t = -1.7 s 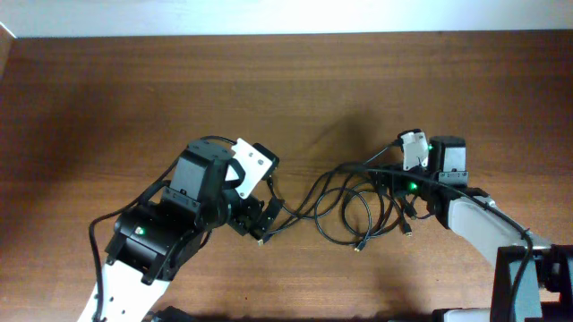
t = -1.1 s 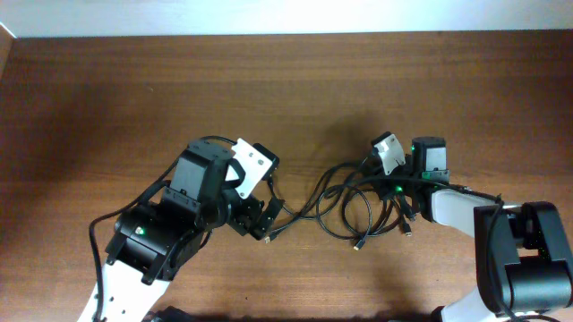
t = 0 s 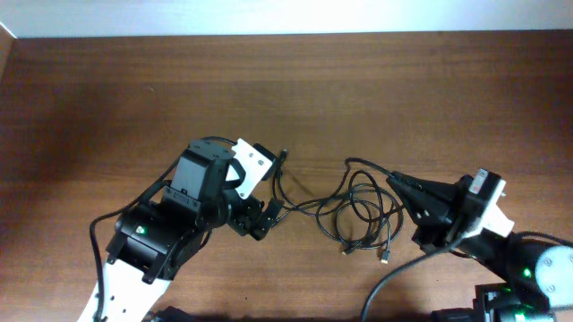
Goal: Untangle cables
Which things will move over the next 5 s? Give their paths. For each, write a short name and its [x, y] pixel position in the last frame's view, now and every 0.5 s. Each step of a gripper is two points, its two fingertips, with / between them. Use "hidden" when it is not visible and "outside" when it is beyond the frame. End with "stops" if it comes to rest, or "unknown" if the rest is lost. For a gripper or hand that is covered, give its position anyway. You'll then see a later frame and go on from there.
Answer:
thick black cable: [351, 195] [357, 188] [359, 186] [360, 188] [359, 190] [357, 181] [365, 118] [431, 81] [501, 84] [539, 119] [559, 157]
robot's left gripper: [243, 172]/[283, 203] [258, 171]/[296, 203] [304, 205]/[342, 200] [317, 199]/[358, 195] [274, 224]/[319, 222] [217, 224]/[265, 218] [220, 200]/[269, 191] [251, 192]/[298, 184] stops
robot's right gripper: [390, 177]/[390, 177] [386, 166]/[386, 165] [393, 155]/[393, 155] [386, 158]/[386, 158] [383, 164]/[383, 164] [377, 149]/[377, 149] [384, 42]/[384, 42] outside [568, 12]/[568, 12] outside outside

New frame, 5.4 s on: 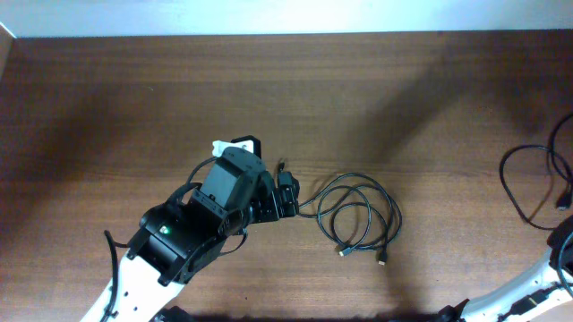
thin black cable: [345, 207] [345, 207] [345, 207] [352, 195] [392, 131] [433, 131] [498, 98] [522, 79] [503, 82] [509, 85] [509, 85]
thin black cable: [348, 216] [348, 216] [348, 216] [348, 214] [378, 200] [385, 195] stops
robot's right gripper: outside [384, 137]/[420, 138] [363, 194]/[381, 192] [374, 183]/[374, 183] [411, 92]/[411, 92] [449, 80]/[449, 80] [525, 21]/[526, 21] [567, 31]/[567, 31] [519, 91]/[543, 98] [481, 63]/[529, 80] [392, 153]/[435, 160]

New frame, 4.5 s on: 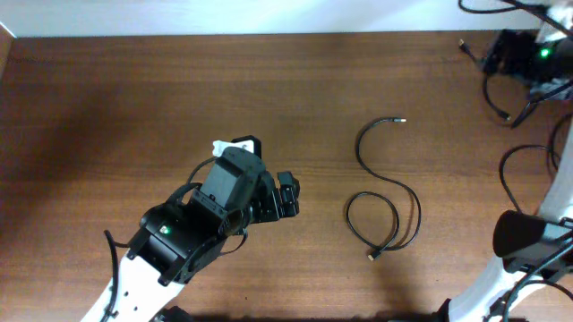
thin black cable: [385, 195] [385, 195] [385, 195] [385, 195] [385, 195] [384, 195] [397, 195] [465, 197] [486, 198] stops
robot's right gripper: [481, 63]/[529, 80] [392, 153]/[435, 160] [377, 212]/[413, 218] [371, 204]/[410, 207] [382, 211]/[420, 203] [382, 215]/[421, 209] [389, 213]/[429, 207] [499, 214]/[529, 248] [545, 233]/[554, 277] [401, 176]/[444, 179] [369, 189]/[409, 188]

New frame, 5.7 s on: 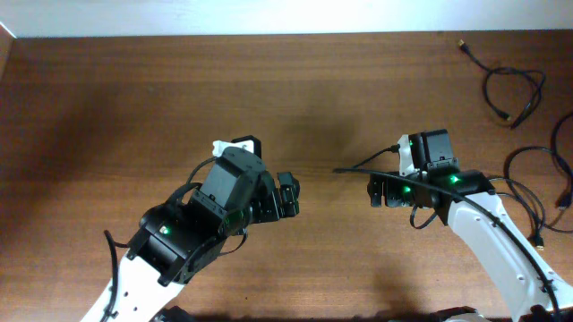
robot's left gripper: [251, 192]/[298, 184] [260, 179]/[305, 197] [244, 186]/[279, 222] [223, 178]/[265, 210] [204, 172]/[252, 202] [195, 184]/[245, 211] [169, 191]/[217, 200] [161, 192]/[210, 198] stops
robot's right gripper: [369, 188]/[409, 187] [369, 188]/[409, 187] [369, 188]/[409, 187] [369, 188]/[409, 187] [369, 188]/[409, 187] [369, 188]/[409, 187] [369, 188]/[409, 187] [369, 188]/[409, 187] [369, 188]/[409, 187] [369, 188]/[409, 187] [379, 173]/[421, 172]

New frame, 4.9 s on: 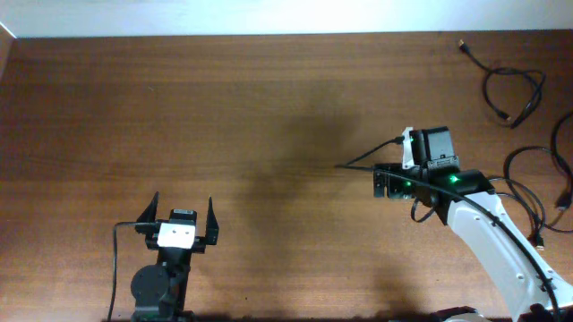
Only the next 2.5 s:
robot's right gripper: [375, 177]/[416, 176] [392, 154]/[438, 153] [414, 182]/[459, 182] [413, 193]/[459, 193] [404, 197]/[452, 191] [404, 197]/[452, 191]

